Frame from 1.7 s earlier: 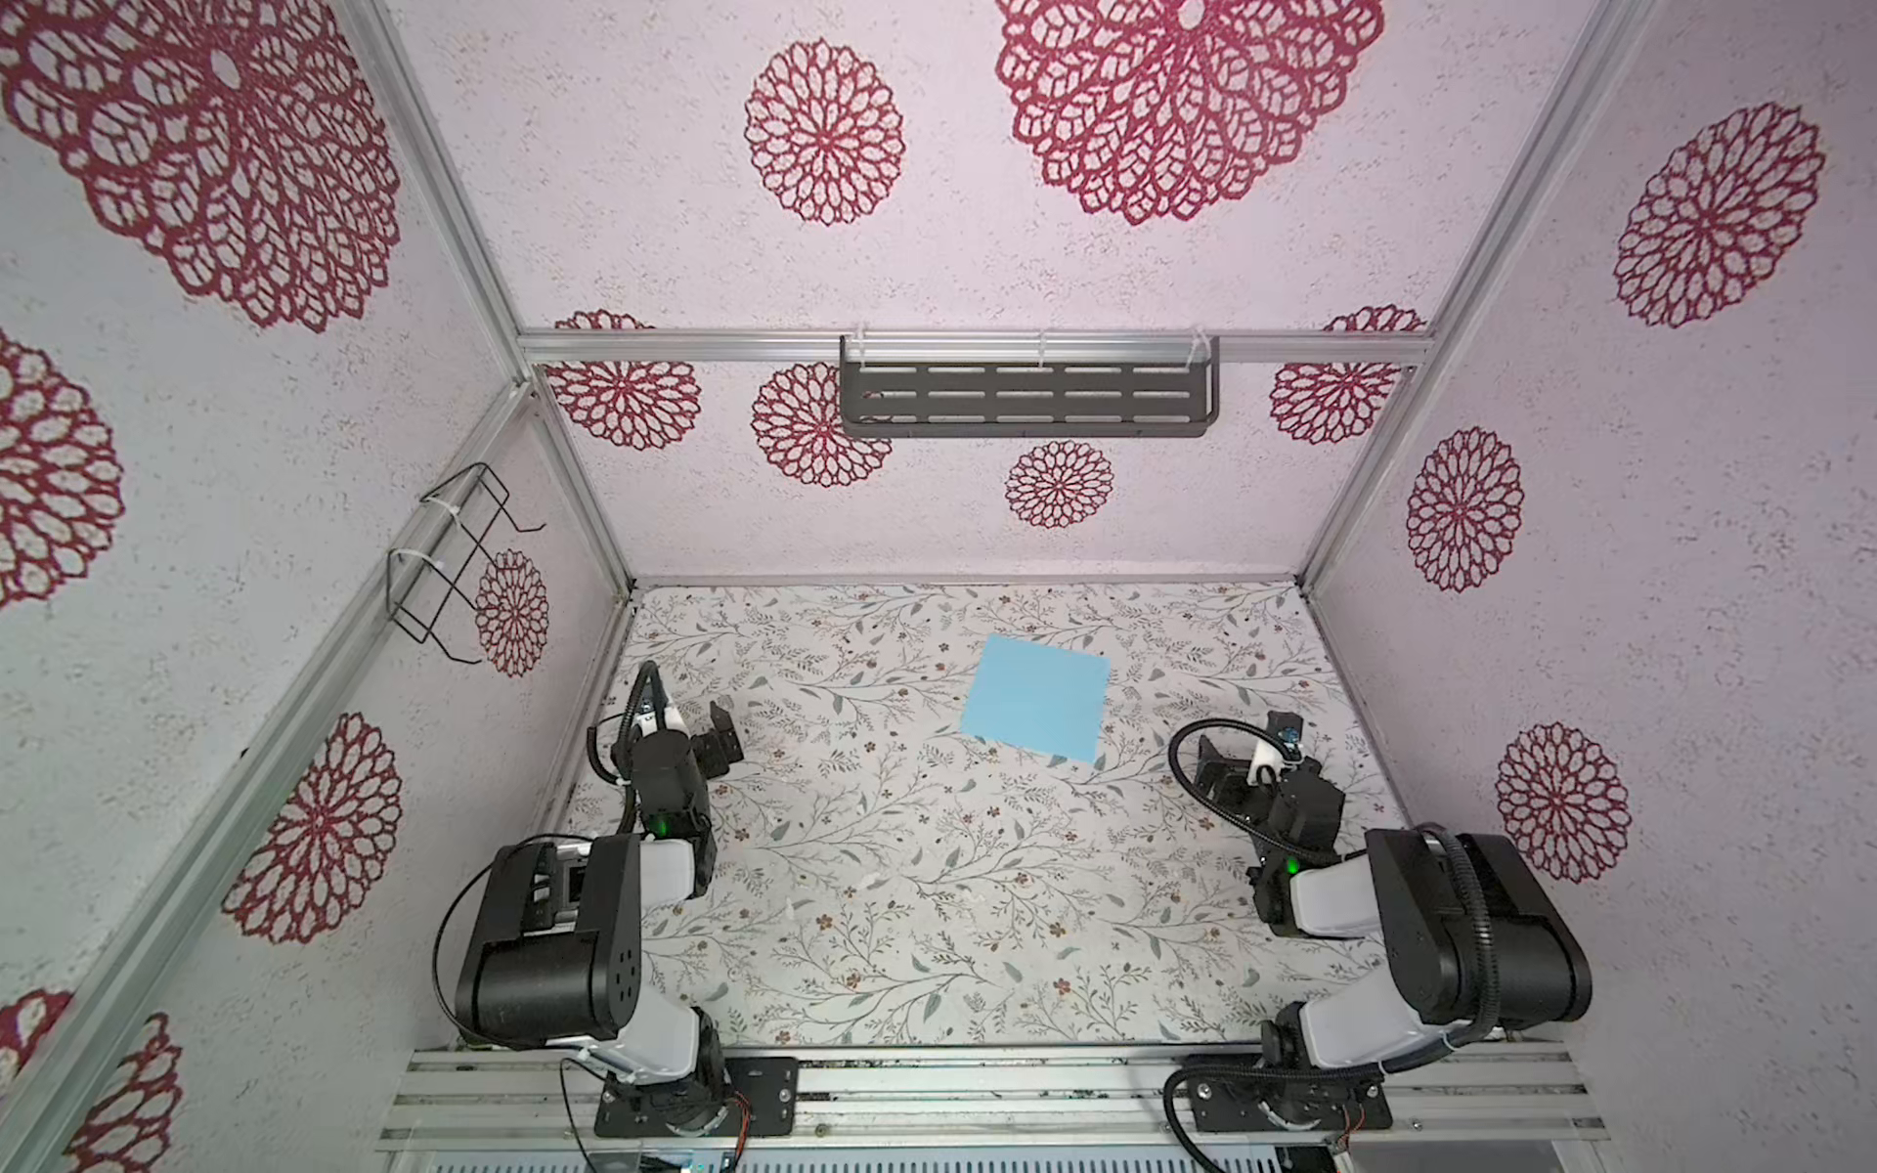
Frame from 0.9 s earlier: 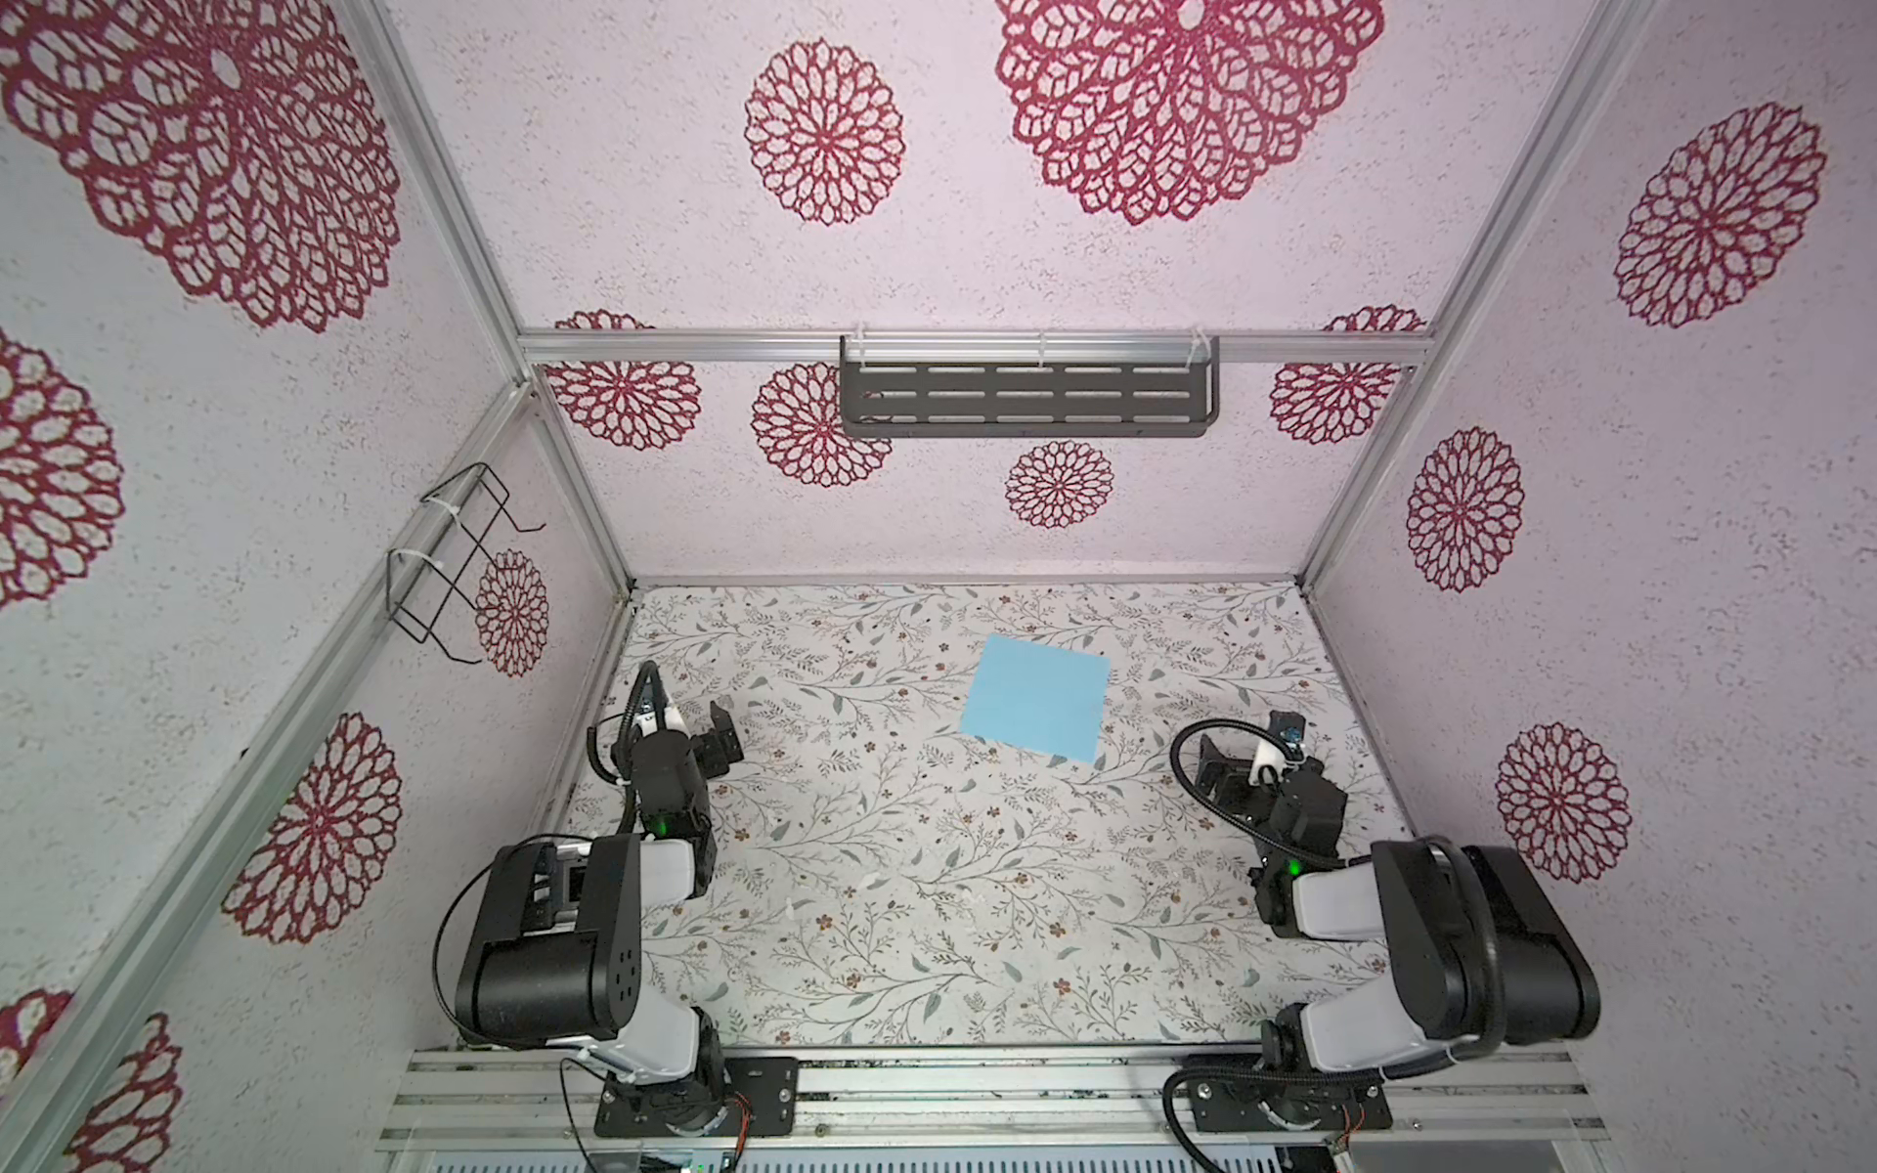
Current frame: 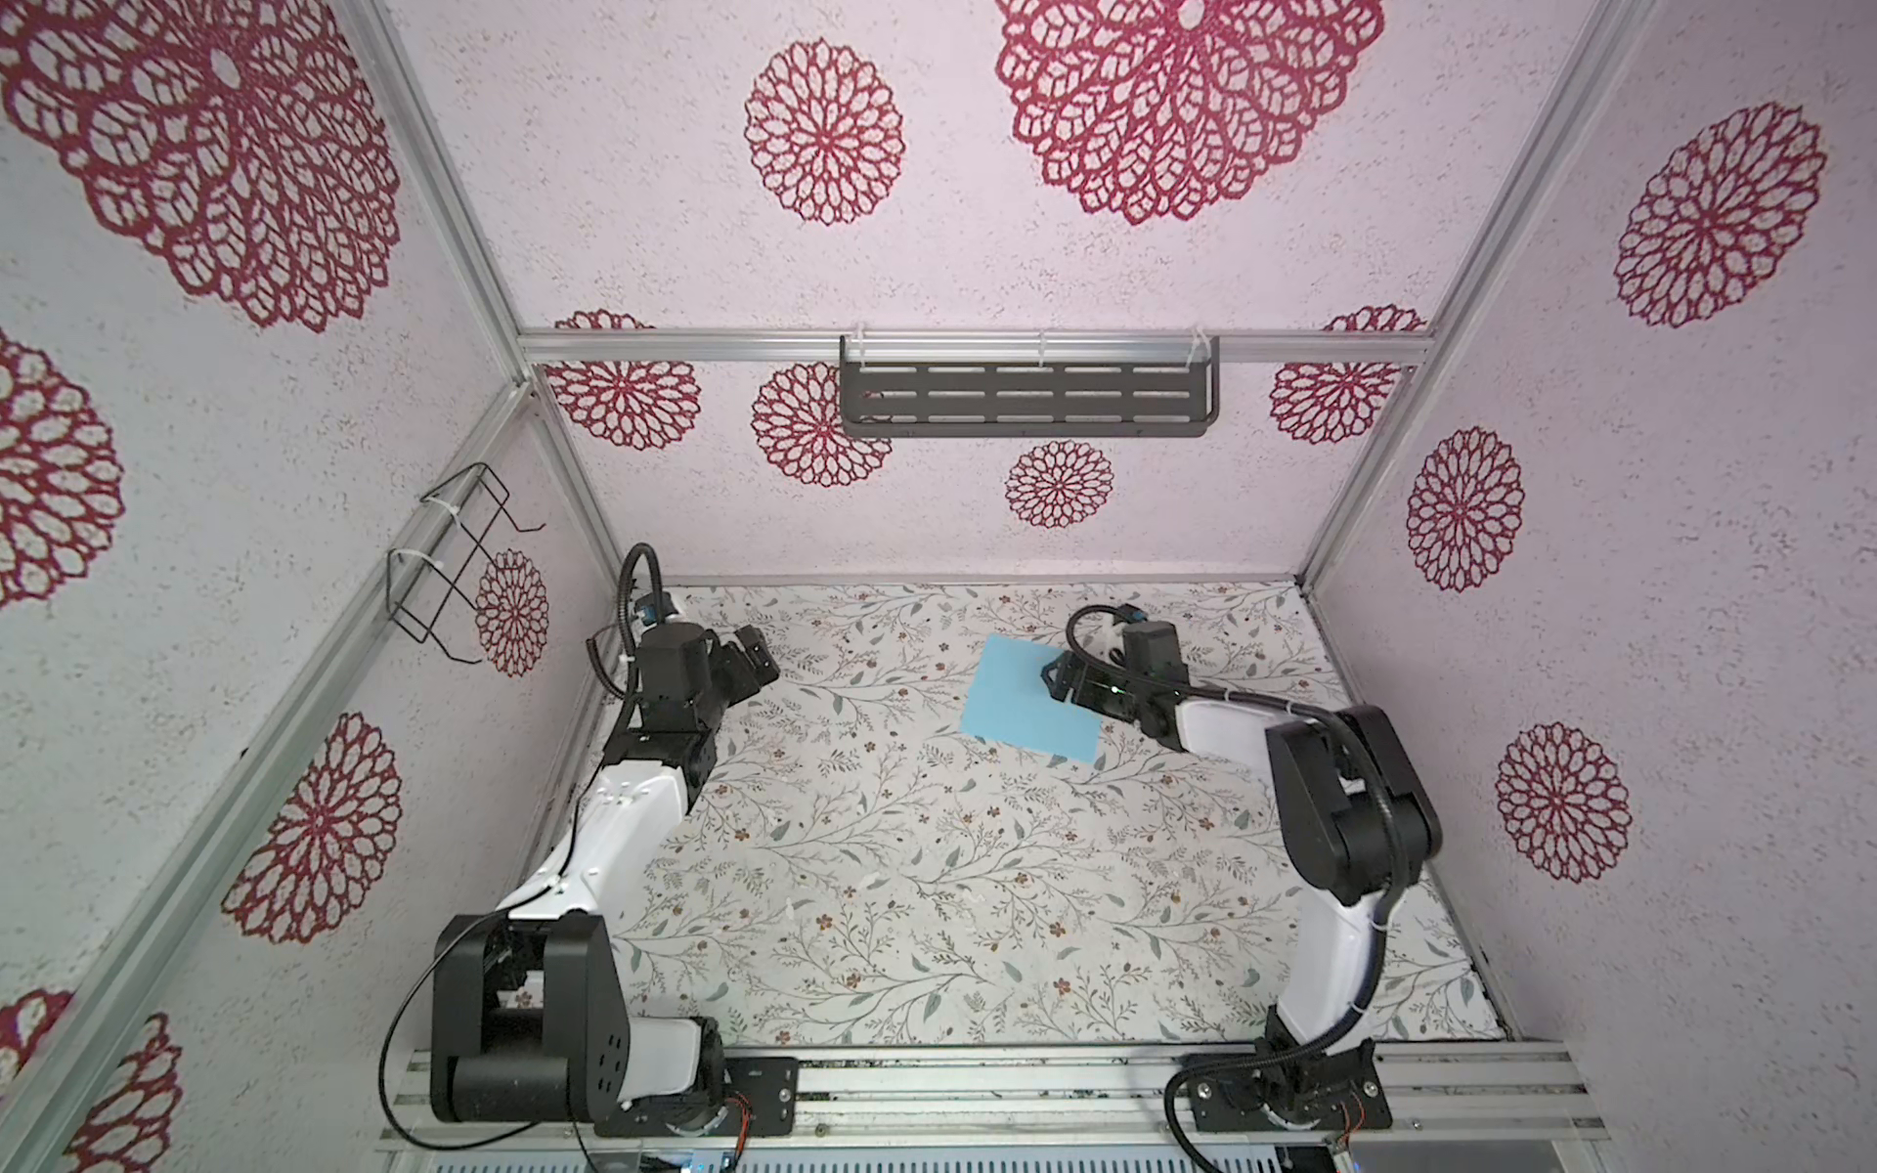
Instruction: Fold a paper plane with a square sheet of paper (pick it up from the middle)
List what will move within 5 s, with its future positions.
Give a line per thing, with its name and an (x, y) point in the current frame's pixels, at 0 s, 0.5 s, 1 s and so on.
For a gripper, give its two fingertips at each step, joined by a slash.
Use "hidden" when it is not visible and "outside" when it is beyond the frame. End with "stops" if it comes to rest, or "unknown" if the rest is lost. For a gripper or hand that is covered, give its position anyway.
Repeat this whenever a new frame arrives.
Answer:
light blue paper sheet: (1035, 698) (1001, 747) (973, 786) (962, 801) (961, 802) (955, 800) (951, 792) (953, 778) (905, 738) (740, 694) (699, 673)
robot's left gripper: (697, 666)/(760, 634) (747, 675)/(808, 647) (779, 707)/(839, 676) (906, 758)/(964, 756) (928, 785)/(980, 787) (926, 789)/(979, 791) (931, 787)/(976, 781) (951, 773)/(964, 770) (942, 722)/(954, 717) (826, 707)/(867, 694) (714, 686)/(770, 667)
robot's right gripper: (1044, 670)/(1090, 686) (1001, 688)/(1045, 700) (945, 791)/(988, 797) (1011, 775)/(1034, 790) (1002, 796)/(1020, 809) (997, 803)/(1013, 815) (983, 785)/(998, 796) (999, 758)/(1013, 770) (1002, 724)/(1023, 743) (1001, 735)/(1028, 755) (986, 743)/(1016, 762)

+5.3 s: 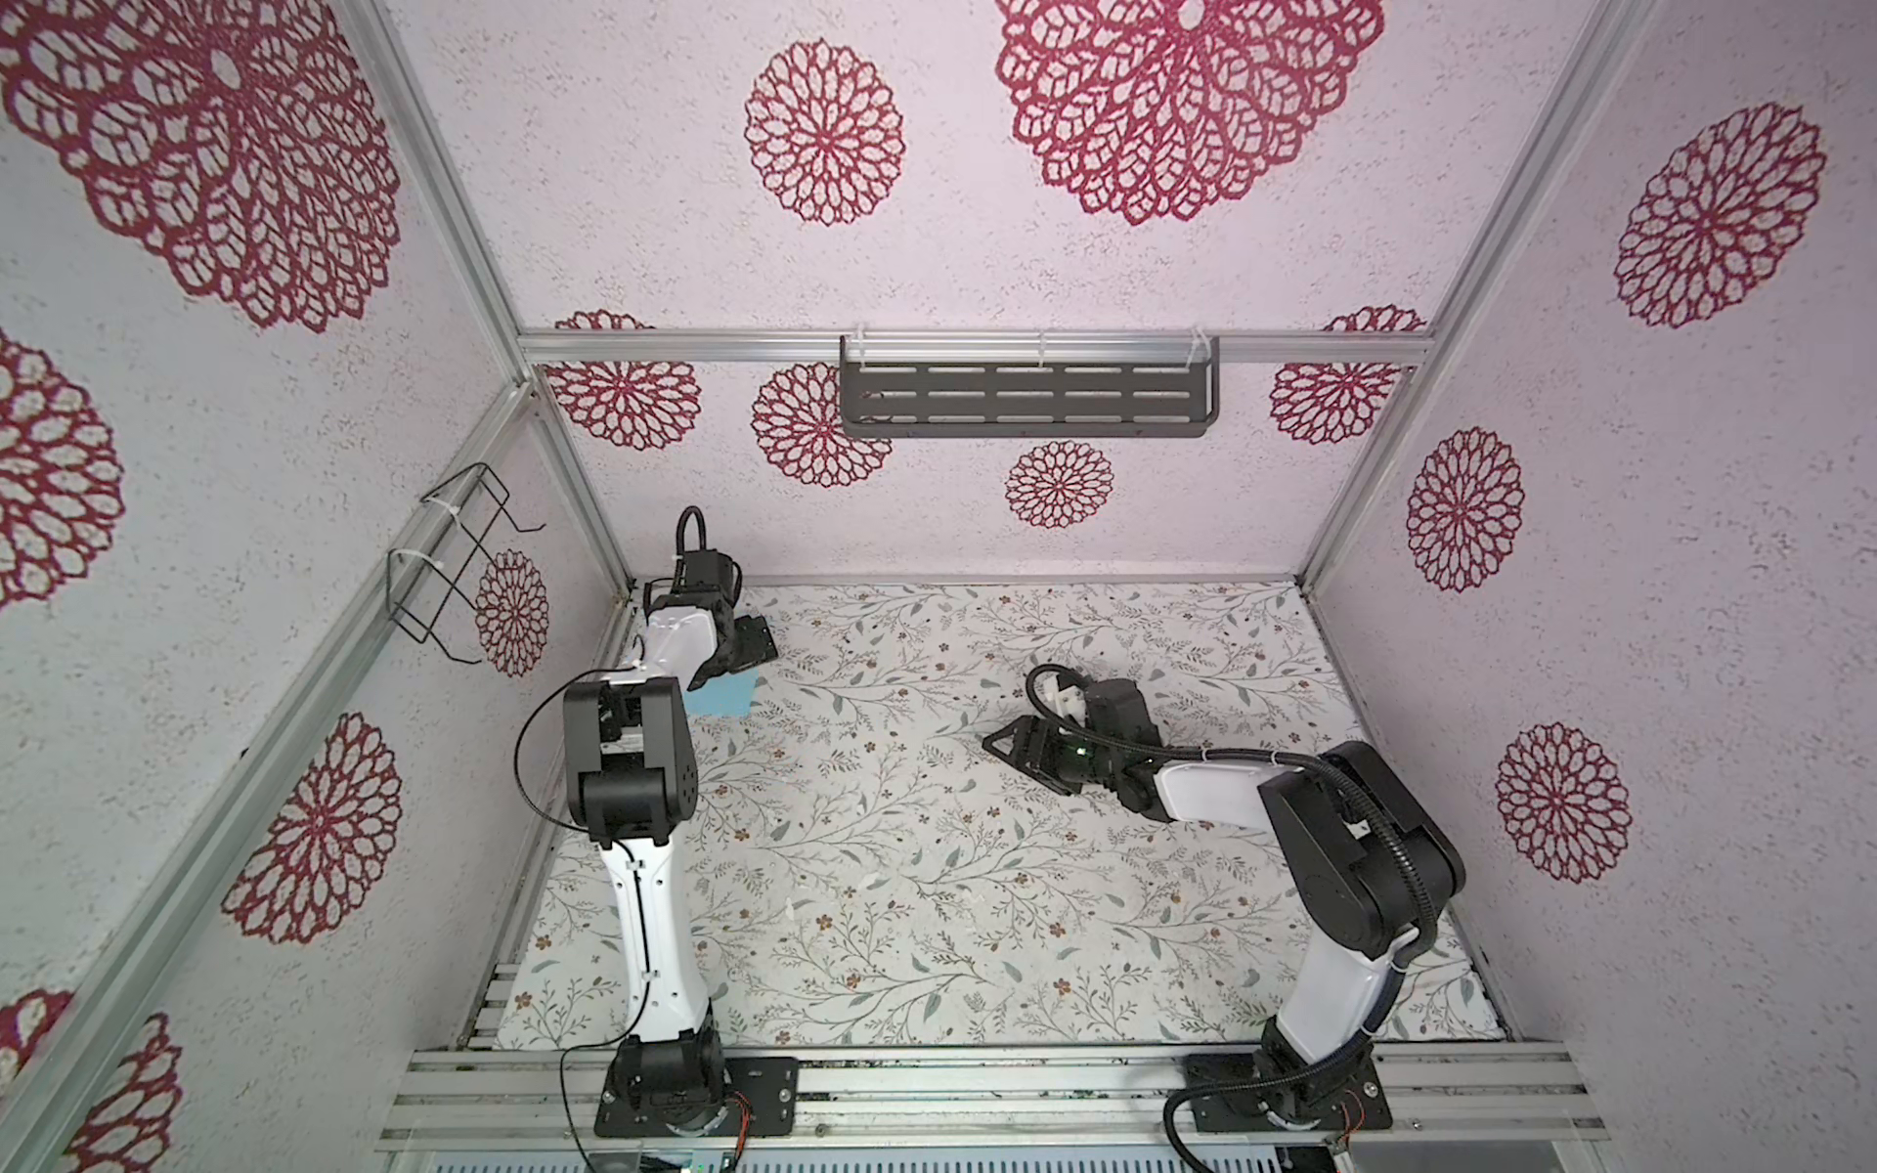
light blue paper sheet: (701, 672) (737, 697) (781, 726) (877, 783) (877, 783) (876, 781) (869, 772) (866, 764) (885, 757) (904, 750) (913, 753)
robot's left gripper: (708, 673)/(764, 652) (731, 693)/(782, 670) (823, 760)/(873, 735) (904, 799)/(953, 771) (841, 757)/(893, 731) (841, 779)/(893, 754) (842, 779)/(886, 748) (851, 775)/(883, 752) (862, 767)/(872, 761) (887, 744)/(895, 737) (896, 765)/(903, 757)
robot's right gripper: (984, 743)/(1015, 762) (984, 743)/(1015, 762) (990, 742)/(1021, 761) (1007, 749)/(1039, 767) (930, 757)/(951, 767) (920, 764)/(938, 772) (907, 761)/(924, 769) (884, 757)/(900, 763) (905, 757)/(922, 764) (937, 728)/(963, 745) (921, 749)/(940, 769)

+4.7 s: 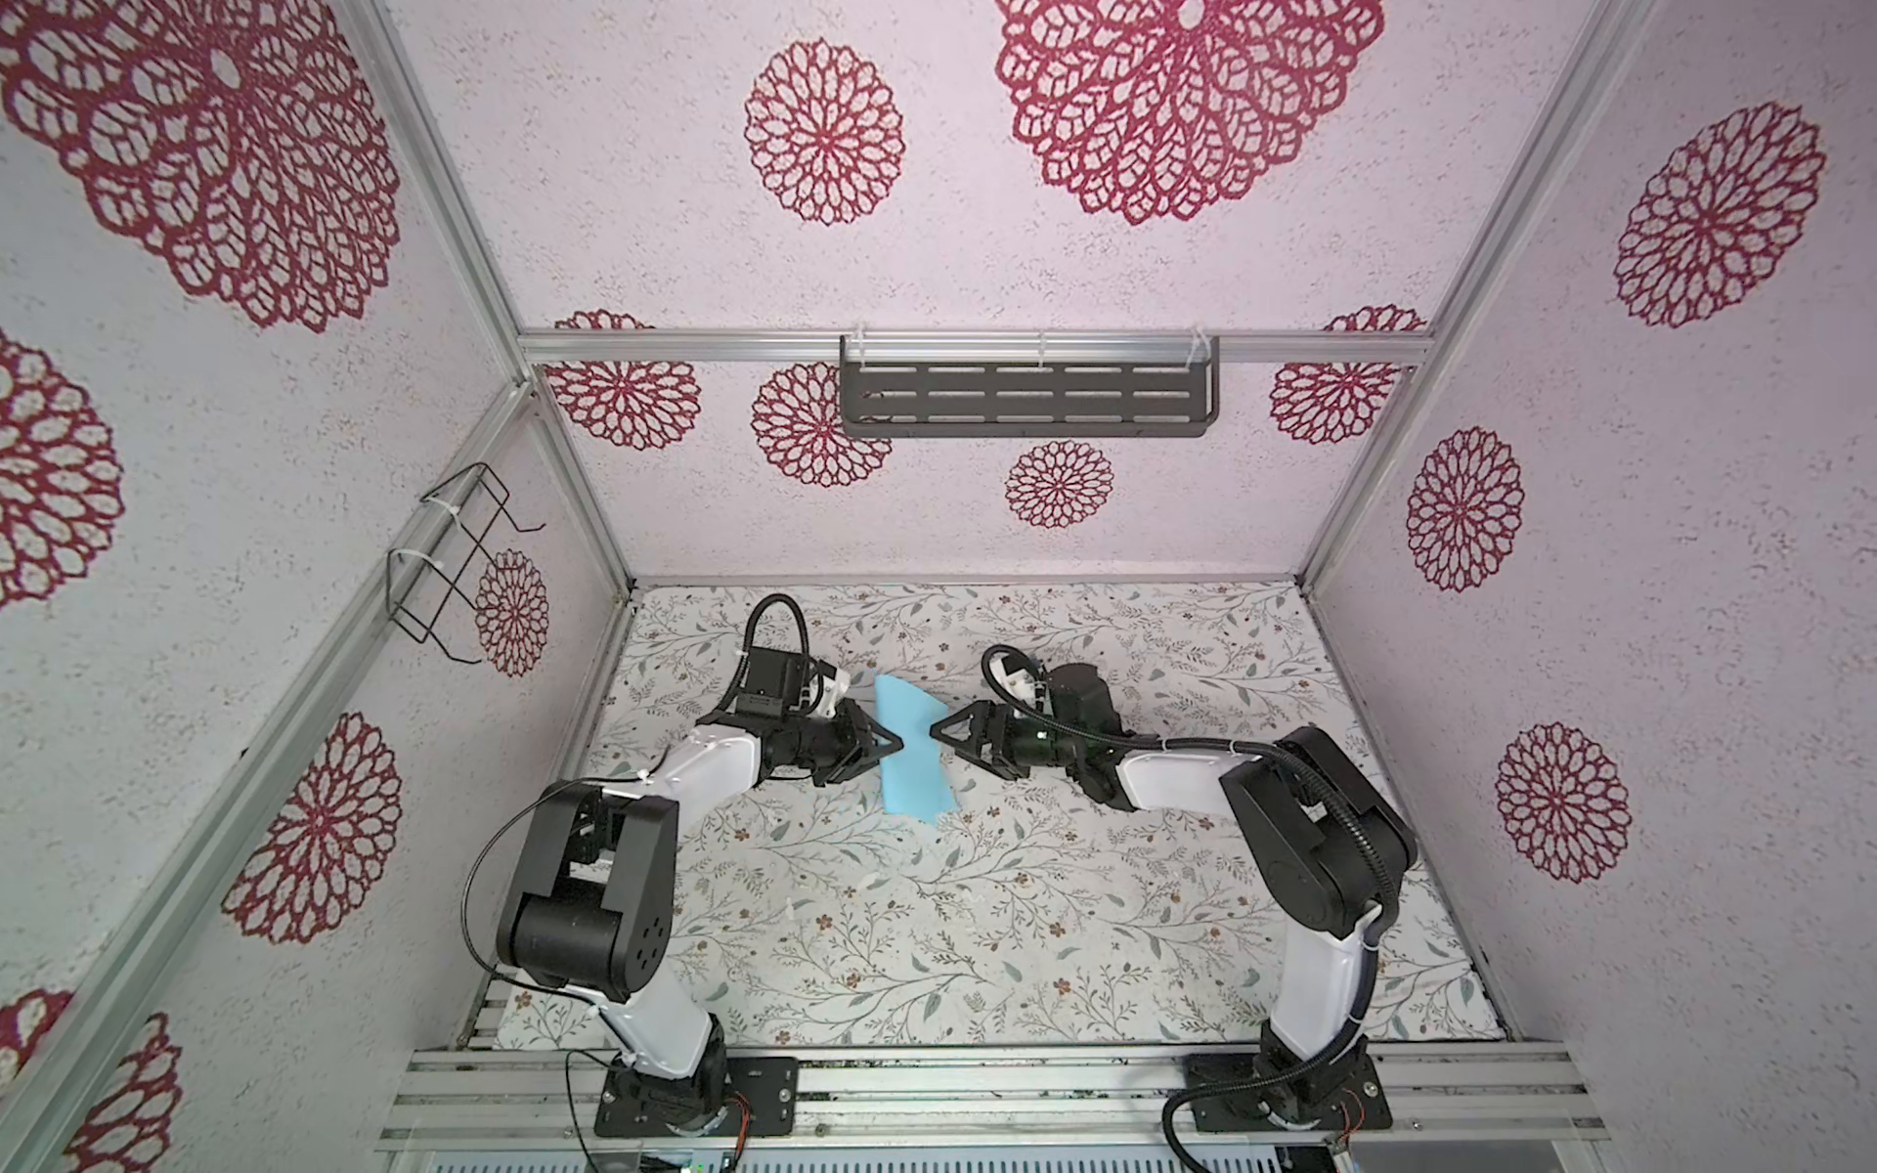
robot's left gripper: (894, 751)/(902, 743) (896, 765)/(904, 756) (895, 772)/(903, 764) (895, 777)/(904, 767) (889, 778)/(907, 758) (841, 749)/(881, 713) (840, 769)/(885, 732) (857, 777)/(904, 748) stops
robot's right gripper: (932, 731)/(954, 749) (920, 757)/(938, 780) (919, 756)/(926, 771) (920, 761)/(928, 775) (926, 768)/(927, 769) (956, 705)/(957, 706) (946, 729)/(948, 729) (944, 749)/(946, 749) (931, 749)/(932, 749) (931, 756)/(934, 757) (933, 748)/(947, 752)

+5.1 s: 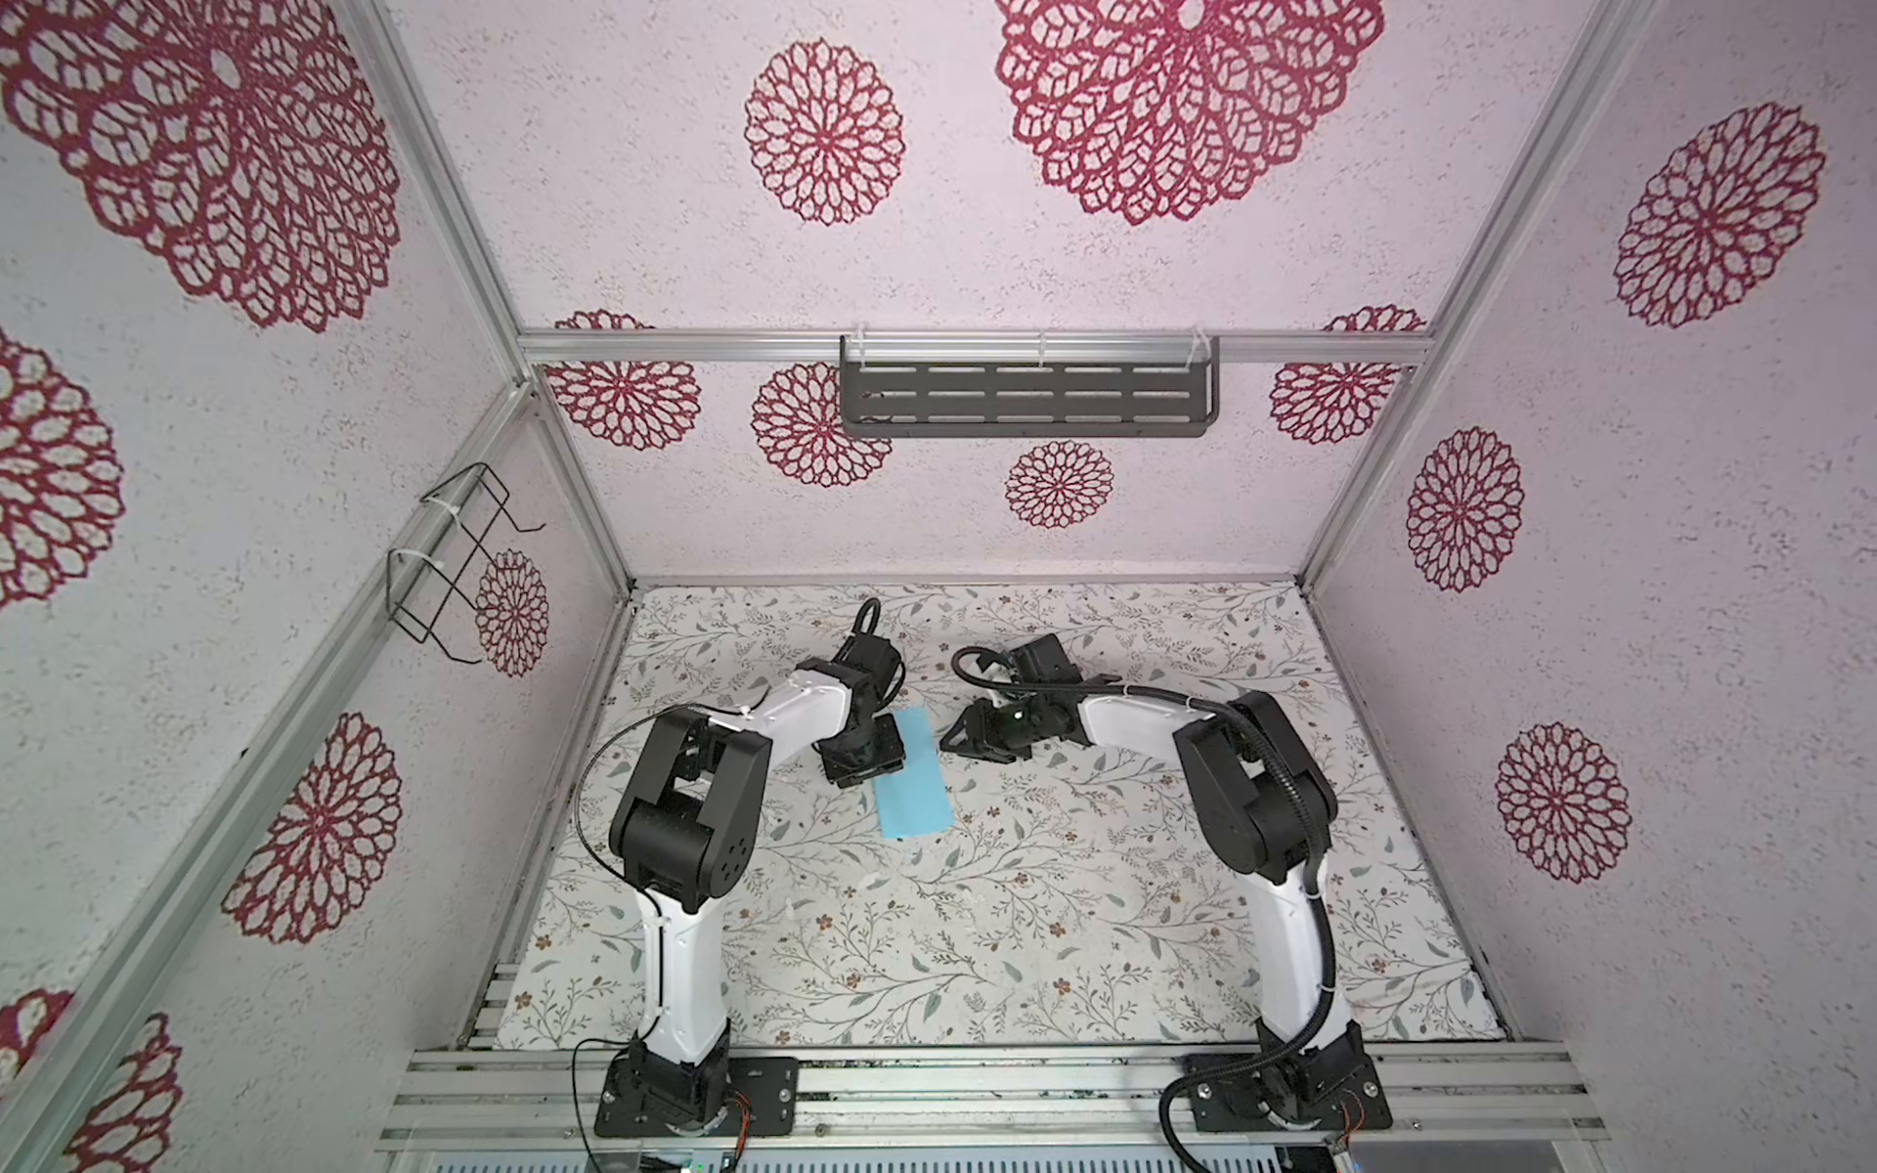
robot's left gripper: (861, 780)/(889, 770) (861, 780)/(892, 769) (860, 781)/(890, 769) (861, 781)/(892, 770) (861, 782)/(893, 770) (863, 782)/(895, 770) (874, 720)/(902, 702) (895, 764)/(902, 760) (883, 780)/(888, 775) (867, 782)/(872, 778) (892, 775)/(896, 771)

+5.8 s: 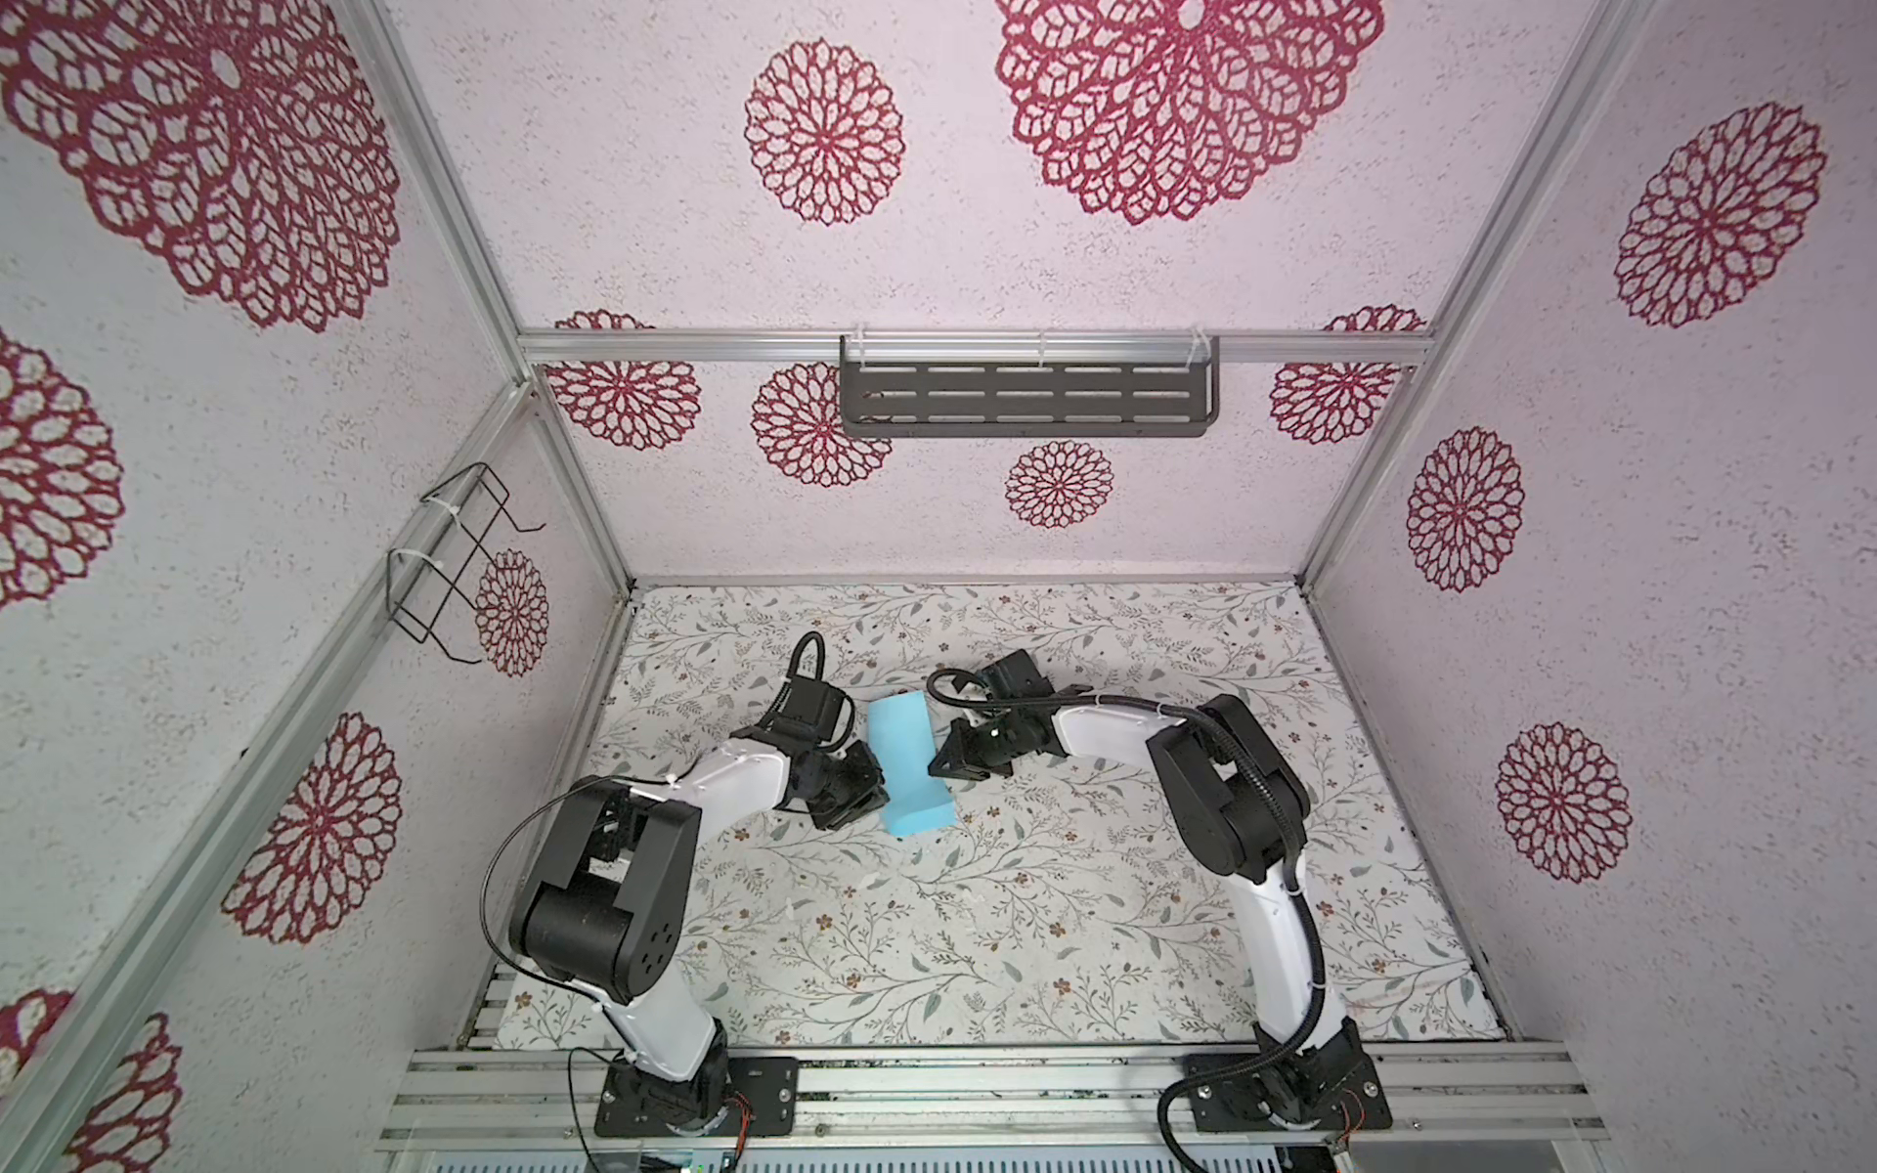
robot's left gripper: (885, 801)/(889, 798) (888, 822)/(892, 819) (872, 796)/(877, 792) (879, 739)/(882, 737) (869, 750)/(872, 747) (854, 738)/(858, 735) (872, 734)/(875, 731) (850, 729)/(853, 726) (858, 746)/(870, 737) (876, 794)/(895, 777) (939, 781)/(962, 763)
robot's right gripper: (934, 774)/(937, 775) (934, 774)/(936, 775) (934, 774)/(937, 775) (934, 774)/(936, 775) (934, 774)/(936, 775) (934, 774)/(937, 775) (934, 774)/(937, 775) (934, 775)/(937, 775) (934, 774)/(937, 775) (933, 759)/(944, 760) (988, 714)/(1004, 718)

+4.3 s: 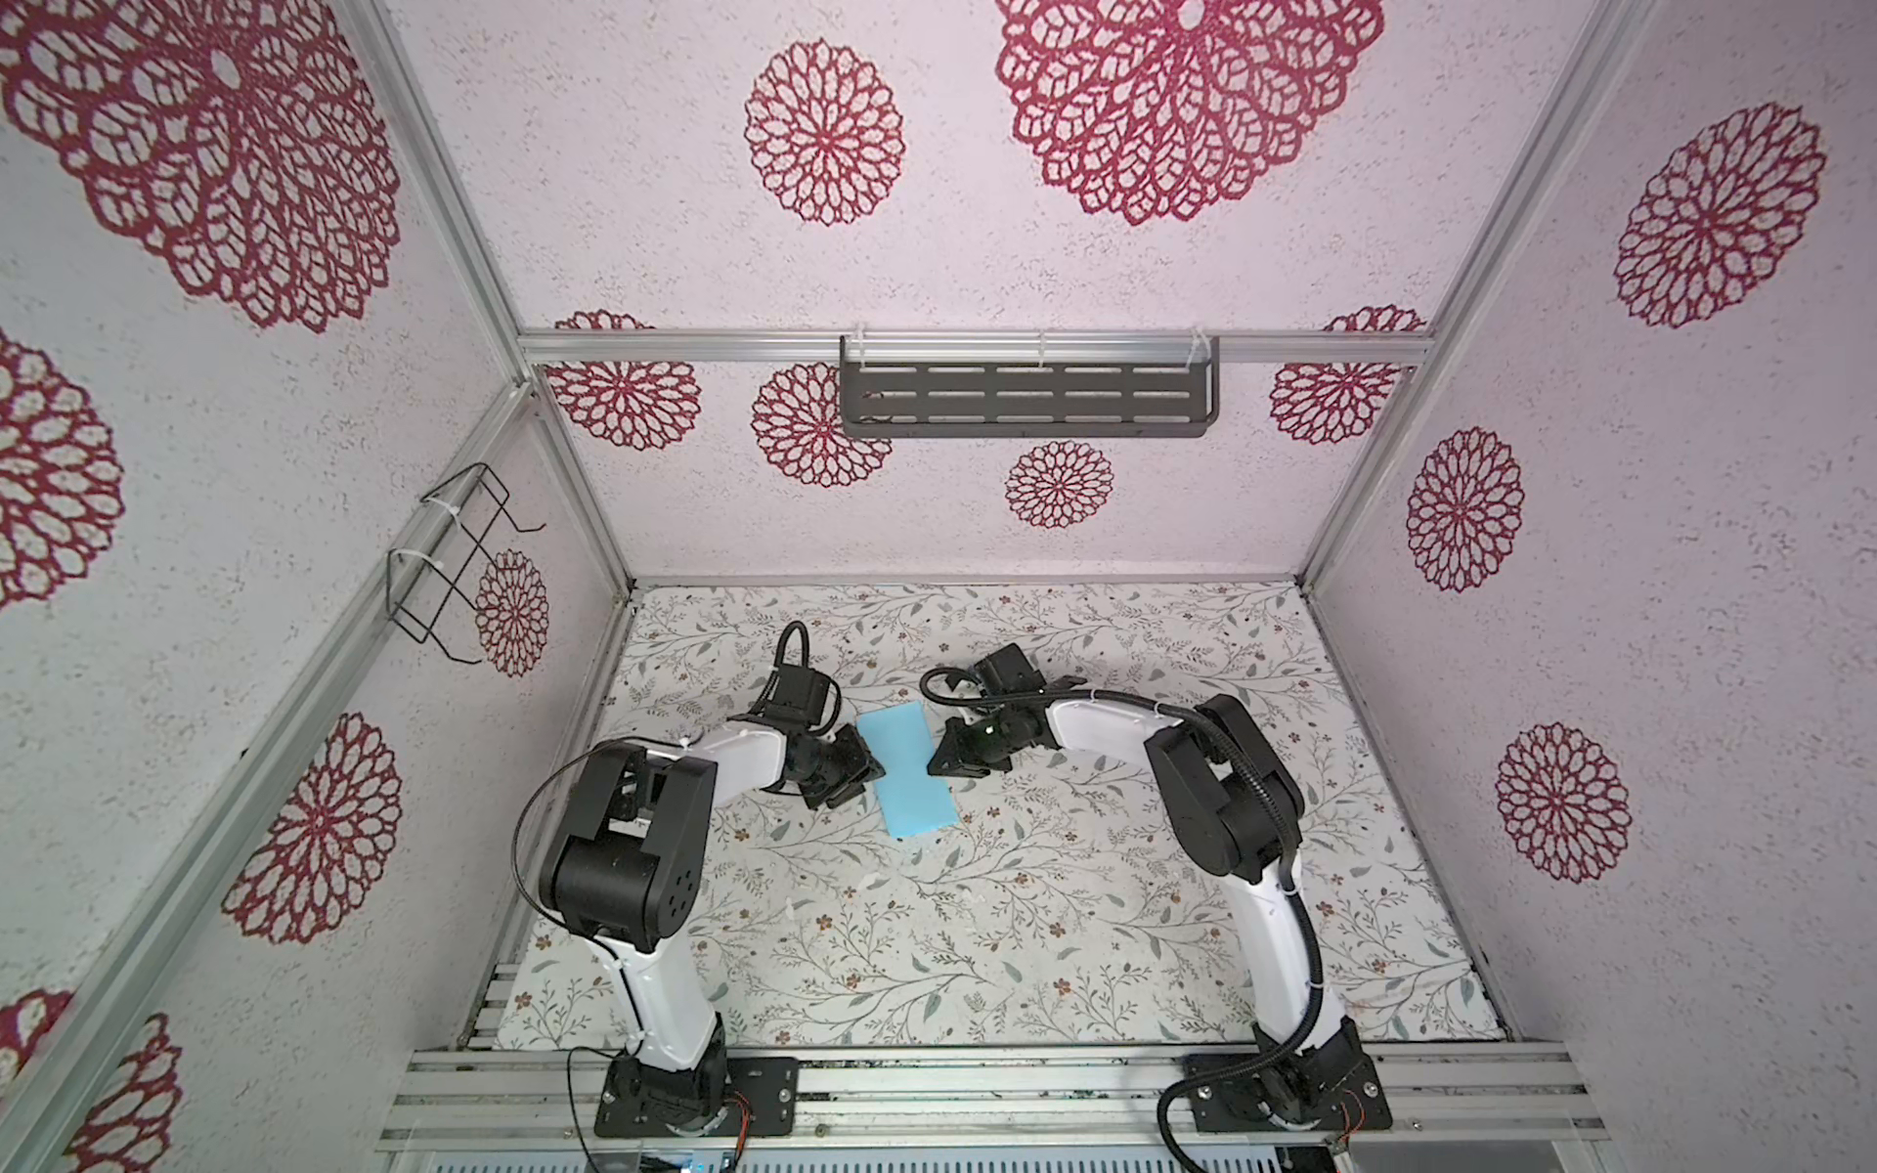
light blue paper sheet: (903, 768) (927, 751) (947, 740) (959, 731) stops
robot's left gripper: (864, 787)/(884, 771) (904, 795)/(924, 778) (959, 779)/(988, 759) (913, 732)/(933, 718) (925, 730)/(938, 722) (928, 735)/(938, 728) (928, 738)/(937, 732) (926, 738)/(934, 732) (926, 737)/(934, 732) (926, 737)/(935, 732) (909, 730)/(919, 722)
robot's right gripper: (931, 769)/(936, 770) (949, 742)/(964, 744) (1008, 717)/(1024, 722) (977, 720)/(992, 724) (957, 710)/(969, 712) (944, 748)/(950, 751) (952, 758)/(957, 760) (965, 765)/(971, 767) (982, 761)/(989, 764) (957, 751)/(965, 754) (959, 753)/(966, 756)

